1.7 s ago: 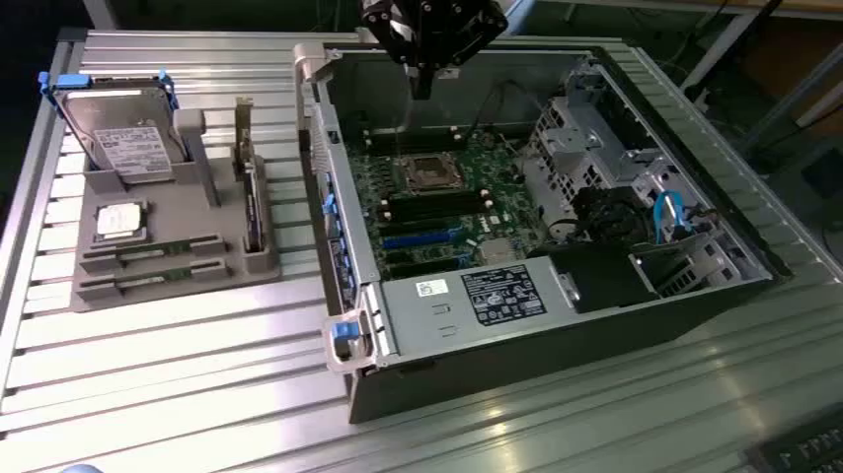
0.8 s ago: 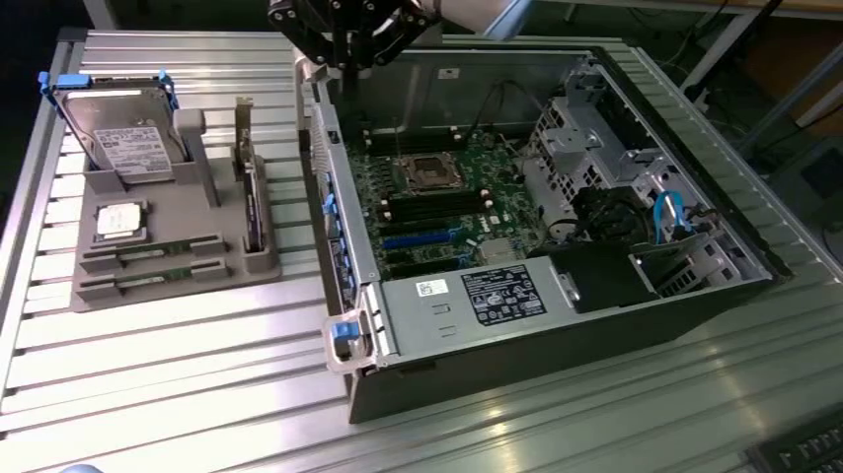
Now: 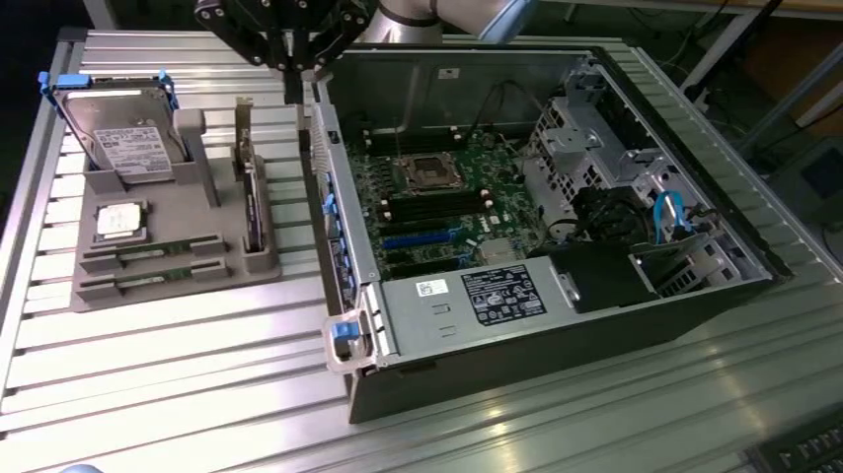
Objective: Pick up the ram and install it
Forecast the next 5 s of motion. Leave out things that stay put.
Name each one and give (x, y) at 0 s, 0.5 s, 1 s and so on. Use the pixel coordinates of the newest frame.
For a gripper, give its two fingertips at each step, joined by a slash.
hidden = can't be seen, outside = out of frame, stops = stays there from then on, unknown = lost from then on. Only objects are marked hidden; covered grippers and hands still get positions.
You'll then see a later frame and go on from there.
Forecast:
black robot gripper: (290, 104)/(299, 104) (237, 106)/(247, 105) (183, 108)/(195, 107) (132, 109)/(144, 108) (106, 111)/(119, 110) (95, 112)/(108, 110) (95, 112)/(108, 110) (96, 114)/(109, 113) (104, 131)/(116, 130) (110, 144)/(121, 143) (115, 155)/(126, 154)

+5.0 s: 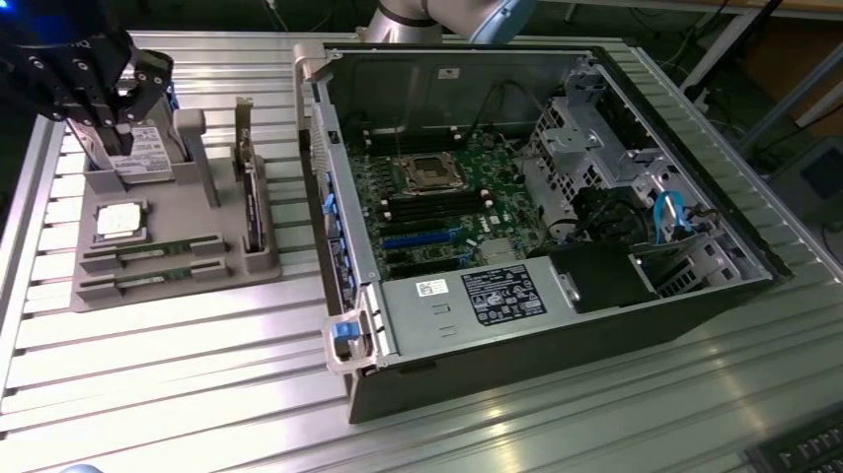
black robot gripper: (115, 155)/(126, 154) (115, 158)/(127, 157) (115, 160)/(129, 159) (114, 160)/(131, 159) (111, 161)/(135, 160) (109, 163)/(139, 161) (112, 169)/(142, 167) (115, 176)/(145, 173) stops

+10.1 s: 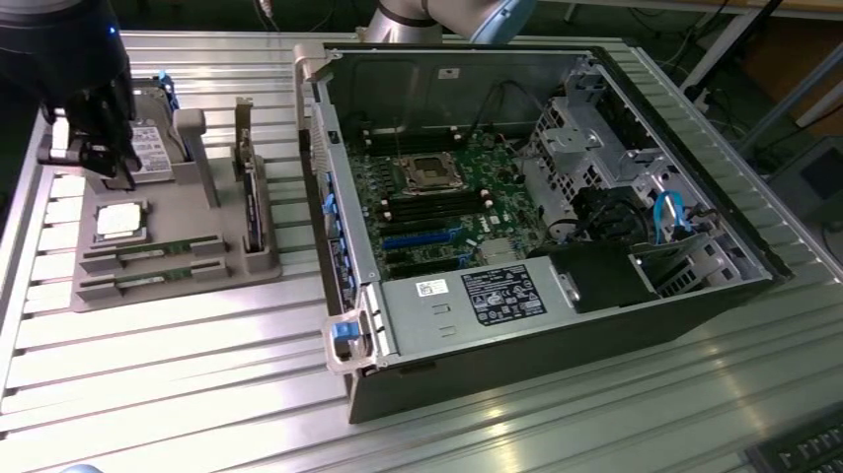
black robot gripper: (124, 191)/(132, 168) (124, 191)/(128, 170) (124, 192)/(126, 171) (123, 200)/(126, 178) (123, 211)/(127, 189) (123, 216)/(127, 194) (125, 223)/(129, 201) (128, 231)/(132, 209) (130, 239)/(134, 217) (133, 245)/(136, 222) (136, 250)/(139, 228)

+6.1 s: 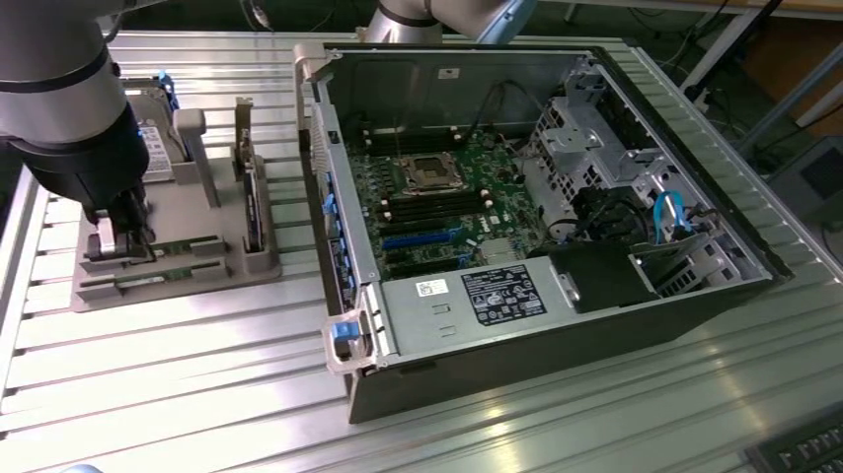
black robot gripper: (142, 261)/(144, 239) (146, 268)/(147, 246) (148, 272)/(149, 250) (153, 279)/(155, 257) (158, 284)/(159, 263) (162, 288)/(162, 267) (163, 289)/(163, 269) (163, 289)/(163, 269) (163, 286)/(163, 270) stops

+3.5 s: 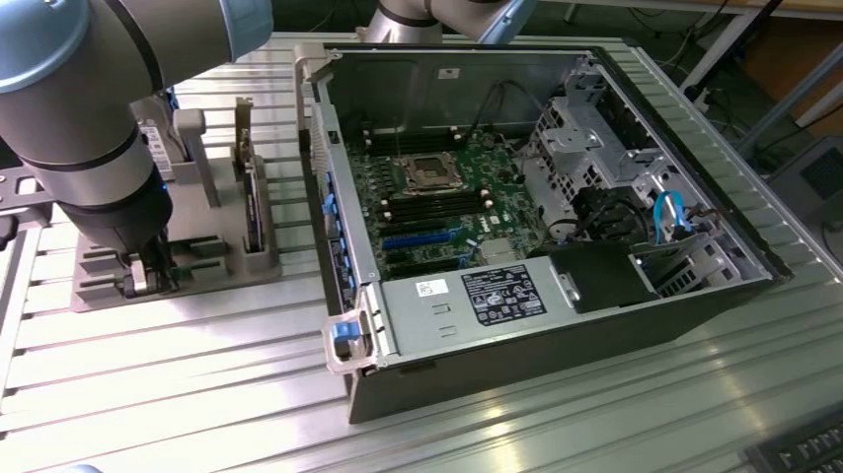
green RAM stick: (153, 276) (153, 276) (153, 276) (153, 276) (152, 275) (151, 274) (150, 273) (149, 272) (144, 265) (137, 258) (132, 251)
black robot gripper: (163, 289)/(163, 269) (163, 286)/(163, 270) (162, 283)/(162, 272) (161, 280)/(161, 273) (160, 278)/(160, 273) (160, 277)/(160, 271) (159, 275)/(159, 270) (158, 274)/(158, 268) (154, 267)/(154, 262) (148, 260)/(148, 255) (144, 254)/(144, 248)

